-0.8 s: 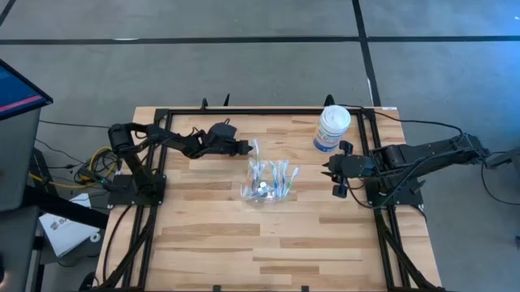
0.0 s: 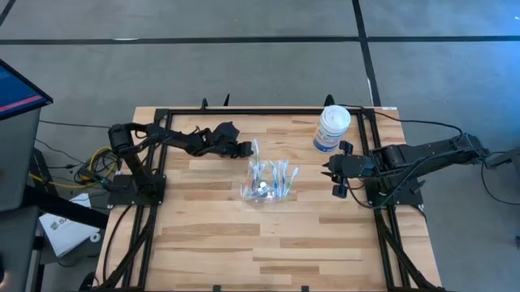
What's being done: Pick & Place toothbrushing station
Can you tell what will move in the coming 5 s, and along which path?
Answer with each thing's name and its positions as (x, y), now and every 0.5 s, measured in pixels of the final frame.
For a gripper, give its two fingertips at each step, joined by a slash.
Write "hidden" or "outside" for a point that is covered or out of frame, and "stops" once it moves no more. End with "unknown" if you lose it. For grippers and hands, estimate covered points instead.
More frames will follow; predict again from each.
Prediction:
green and white toothbrush: (258, 159) (258, 159) (258, 159) (259, 159) (258, 147) (250, 142) (242, 148) (241, 156) (245, 165) (248, 174) (250, 180)
robot's left gripper: (249, 154)/(253, 154) (254, 156)/(258, 155) (257, 158)/(261, 158) (258, 158)/(258, 158) (258, 146)/(258, 146) (247, 140)/(247, 140) (238, 146)/(238, 146) (239, 156)/(239, 156) (240, 167)/(240, 167) (248, 175)/(248, 175) (250, 184)/(250, 184)
robot's right gripper: (322, 172)/(323, 167) (322, 172)/(323, 167) (323, 173)/(324, 167) (323, 173)/(324, 167) (323, 173)/(324, 167) (321, 172)/(322, 167) (317, 168)/(319, 163) (315, 167)/(317, 162) stops

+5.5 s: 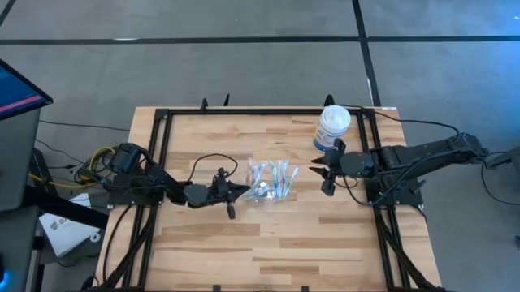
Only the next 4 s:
robot's left gripper: (250, 188)/(250, 188) (249, 189)/(249, 189) (249, 191)/(249, 193) (246, 189)/(248, 193) (237, 187)/(238, 190) (216, 175)/(217, 179) (211, 168)/(212, 172) (204, 169)/(205, 173) (202, 172)/(202, 176)
robot's right gripper: (310, 167)/(312, 162) (307, 170)/(309, 165) (305, 173)/(306, 167) (304, 174)/(305, 168) (302, 184)/(303, 178) (312, 185)/(312, 179) (321, 179)/(321, 174) (329, 171)/(330, 166) (329, 171)/(330, 165)

